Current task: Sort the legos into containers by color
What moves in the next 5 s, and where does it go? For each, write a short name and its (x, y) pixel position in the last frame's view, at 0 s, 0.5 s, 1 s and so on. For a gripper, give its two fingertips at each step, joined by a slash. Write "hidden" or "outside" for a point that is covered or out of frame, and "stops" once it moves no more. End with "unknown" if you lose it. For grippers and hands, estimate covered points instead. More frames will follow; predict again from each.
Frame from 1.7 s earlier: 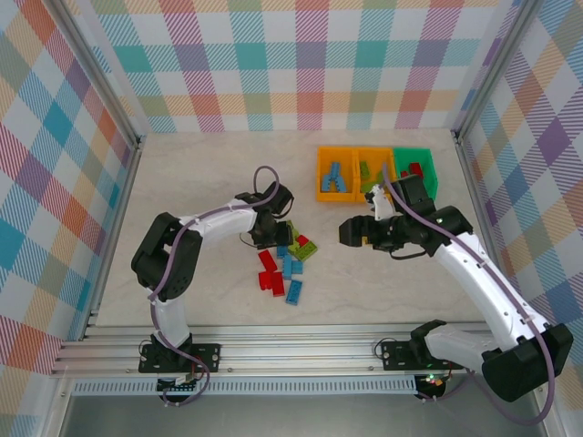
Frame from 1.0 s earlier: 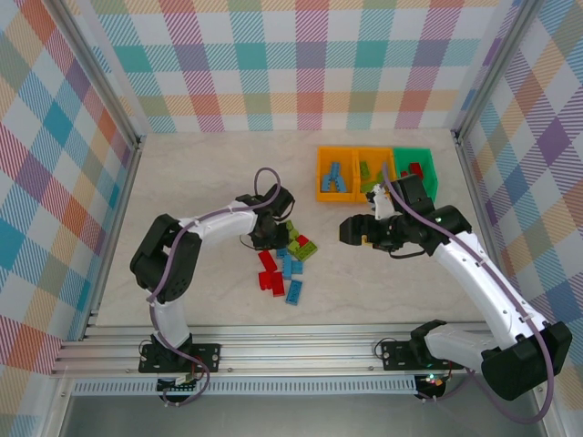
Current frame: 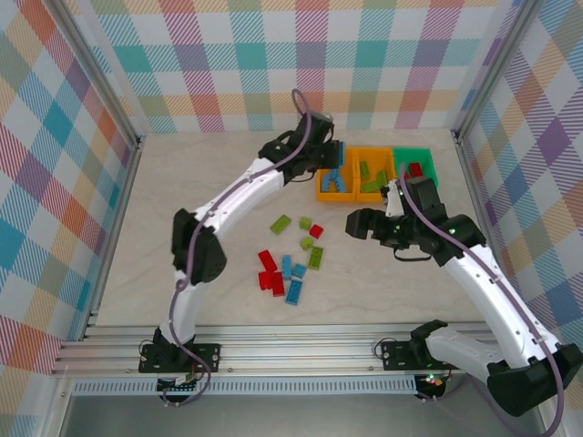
long blue brick: (341, 154) (338, 168) (336, 181) (335, 184) (335, 184) (335, 184) (335, 184) (335, 184) (335, 184) hidden hidden
long green brick: (315, 258) (315, 258) (315, 258) (315, 258) (316, 256) (325, 245) (349, 207) (369, 178) stops
robot's left gripper: (330, 153)/(330, 153) (334, 157)/(343, 158) (304, 164)/(316, 167) (246, 242)/(261, 276) (254, 262)/(260, 300) (258, 262)/(263, 302) (255, 259)/(262, 297) stops
robot's right gripper: (348, 226)/(372, 232) (351, 225)/(376, 232) (344, 228)/(367, 237) (311, 255)/(337, 259) (308, 261)/(325, 263) (318, 240)/(327, 242) (372, 171)/(380, 174) (366, 169)/(381, 174) (329, 222)/(349, 226) (306, 225)/(327, 227) (310, 233)/(328, 233)

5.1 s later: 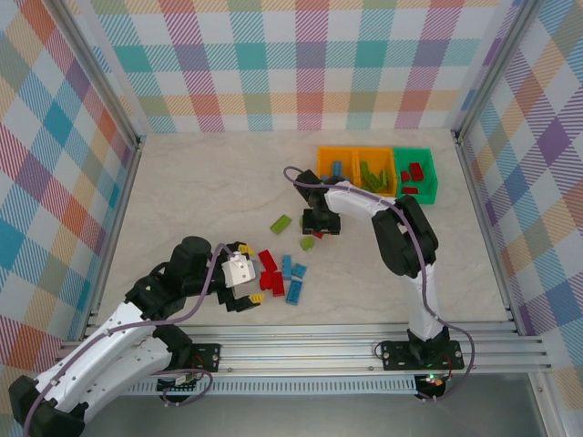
small red brick: (319, 232) (340, 229) (379, 207) (418, 185) stops
long blue brick: (287, 267) (287, 267) (287, 267) (287, 267) (287, 267) (287, 267) (287, 267) (288, 268) hidden hidden (335, 173)
robot's left gripper: (253, 255)/(262, 292) (253, 253)/(262, 290) (253, 253)/(262, 290) (251, 248)/(263, 283) (243, 214)/(274, 227) (266, 243)/(285, 243) (278, 255)/(291, 255) (286, 262)/(294, 263) (309, 202)/(317, 202) (331, 162)/(344, 164) (317, 164)/(334, 167)
robot's right gripper: (311, 232)/(328, 233) (329, 229)/(340, 230) (414, 167)/(423, 173) (410, 166)/(423, 176) (378, 189)/(395, 199) (357, 234)/(375, 242) (357, 237)/(377, 247) (358, 237)/(377, 246) (360, 233)/(380, 242) (365, 232)/(385, 243) (363, 236)/(382, 247)

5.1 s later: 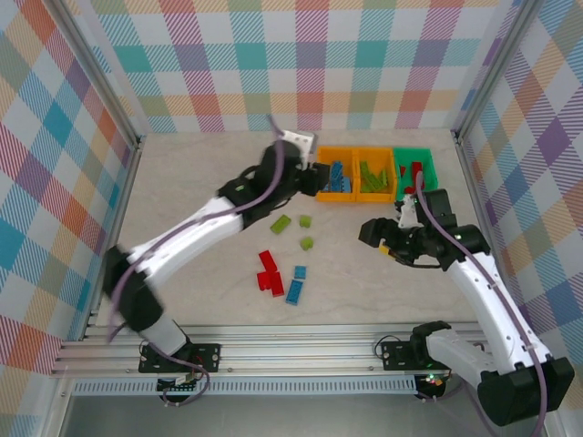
small green brick: (307, 243) (307, 243) (307, 243) (313, 239) (335, 215) hidden hidden (370, 173) stops
long red brick: (268, 261) (268, 261) (268, 261) (268, 261) (268, 261) (268, 261) (268, 261) (268, 261) (269, 262) (321, 219) (350, 221)
robot's left gripper: (308, 163)/(326, 168) (251, 245)/(263, 277) (252, 270)/(257, 312) (255, 268)/(260, 310) (256, 257)/(267, 296) (246, 238)/(272, 255) (232, 253)/(256, 246) (258, 262)/(277, 254) (263, 261)/(273, 257) (318, 214)/(327, 212) (366, 185)/(374, 185)
robot's right gripper: (359, 237)/(379, 248) (311, 248)/(335, 251) (297, 243)/(313, 242) (302, 244)/(311, 244) (354, 190)/(363, 192) (368, 150)/(385, 158) (345, 183)/(365, 191) (314, 250)/(335, 253) (315, 251)/(336, 254) (341, 236)/(366, 243) (380, 240)/(409, 254)

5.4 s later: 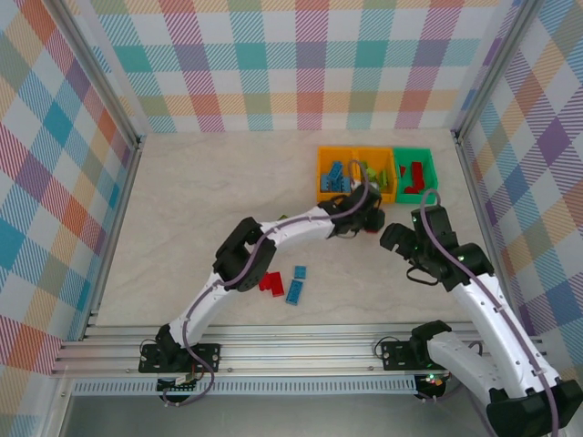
long red brick: (373, 222) (376, 240) (377, 244) (377, 244) hidden hidden hidden (407, 178) stops
robot's left gripper: (371, 218)/(379, 219) (362, 229)/(384, 232) (296, 193)/(327, 207) (265, 254)/(281, 288) (268, 254)/(283, 290) (245, 243)/(277, 254) (266, 218)/(292, 221) (273, 218)/(289, 222) (282, 223)/(285, 223) (339, 168)/(343, 168) (369, 163)/(372, 163)
robot's right gripper: (389, 237)/(419, 253) (388, 246)/(416, 262) (372, 248)/(399, 261) (372, 241)/(381, 246) (420, 168)/(427, 175) (411, 156)/(427, 168) (364, 200)/(384, 209) (360, 234)/(380, 242) (360, 231)/(380, 240) (366, 221)/(387, 231) (369, 226)/(391, 238)

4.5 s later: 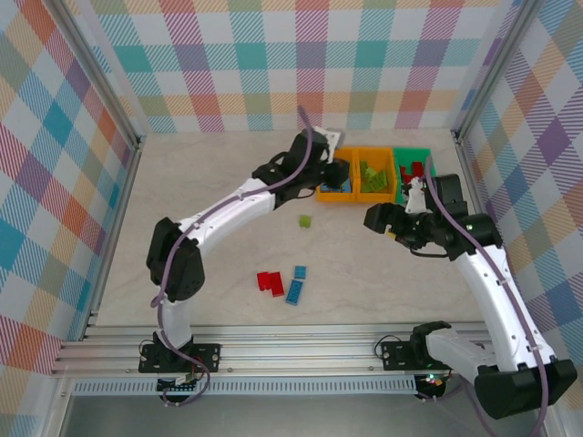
small green brick: (305, 221) (305, 221) (305, 221) (305, 221) (312, 216) (347, 188) (366, 172) stops
robot's left gripper: (341, 167)/(344, 167) (369, 163)/(372, 163) (350, 164)/(361, 167) (249, 213)/(267, 238) (227, 262)/(241, 301) (231, 262)/(244, 301) (235, 254)/(253, 290) (255, 253)/(278, 263) (296, 260)/(316, 266) (294, 270)/(309, 274) (301, 266)/(308, 267)
robot's right gripper: (366, 221)/(387, 231) (369, 226)/(391, 238) (370, 228)/(391, 239) (316, 223)/(339, 229) (301, 217)/(319, 221) (312, 216)/(321, 218) (376, 159)/(386, 164) (365, 169)/(386, 177) (359, 241)/(380, 251) (360, 246)/(382, 257) (361, 249)/(383, 261)

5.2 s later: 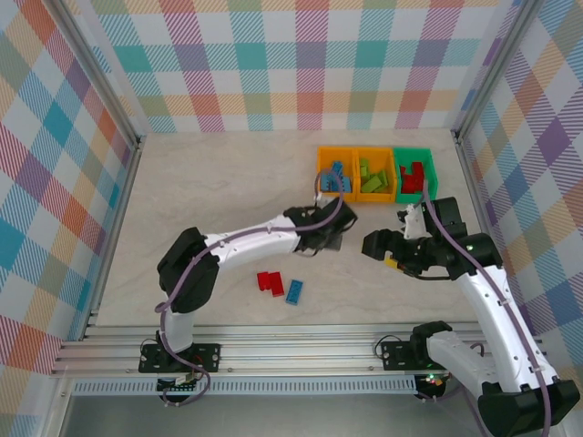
long red brick: (277, 284) (277, 284) (277, 284) (277, 284) (277, 284) hidden hidden hidden hidden (412, 168) (412, 168)
robot's left gripper: (321, 233)/(328, 234) (330, 164)/(337, 164) (334, 151)/(348, 151) (263, 153)/(282, 158) (200, 252)/(221, 287) (202, 268)/(215, 307) (215, 272)/(226, 312) (227, 253)/(248, 286) (221, 249)/(248, 271) (258, 258)/(286, 272) (290, 282)/(319, 294)
robot's right gripper: (362, 250)/(385, 261) (363, 246)/(385, 258) (358, 235)/(381, 249) (304, 255)/(330, 255) (269, 300)/(292, 282) (274, 293)/(286, 281) (288, 273)/(295, 268) (374, 185)/(382, 188) (406, 153)/(421, 162) (393, 188)/(411, 202) (378, 224)/(397, 241)

